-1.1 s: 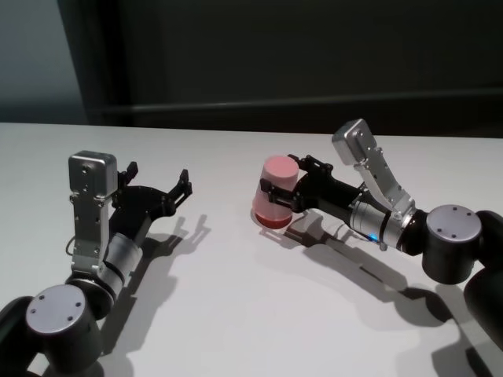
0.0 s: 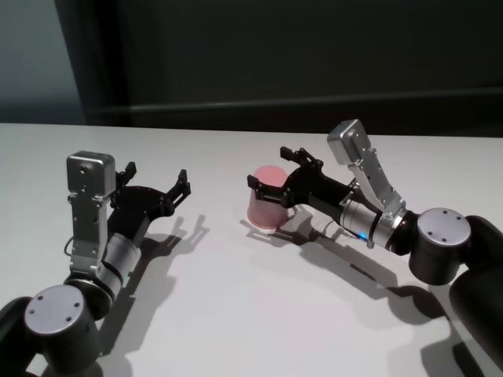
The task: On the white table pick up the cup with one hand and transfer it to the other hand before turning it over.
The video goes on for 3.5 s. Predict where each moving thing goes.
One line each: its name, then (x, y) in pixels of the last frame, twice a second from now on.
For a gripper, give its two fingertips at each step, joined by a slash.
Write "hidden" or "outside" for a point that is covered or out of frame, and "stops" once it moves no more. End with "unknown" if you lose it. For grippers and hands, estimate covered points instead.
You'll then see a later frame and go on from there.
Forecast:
robot's right gripper: (254, 167)/(286, 142) (287, 136)/(326, 115) (336, 133)/(380, 121) (361, 154)/(407, 146) (363, 173)/(408, 165) (360, 179)/(406, 171) stops

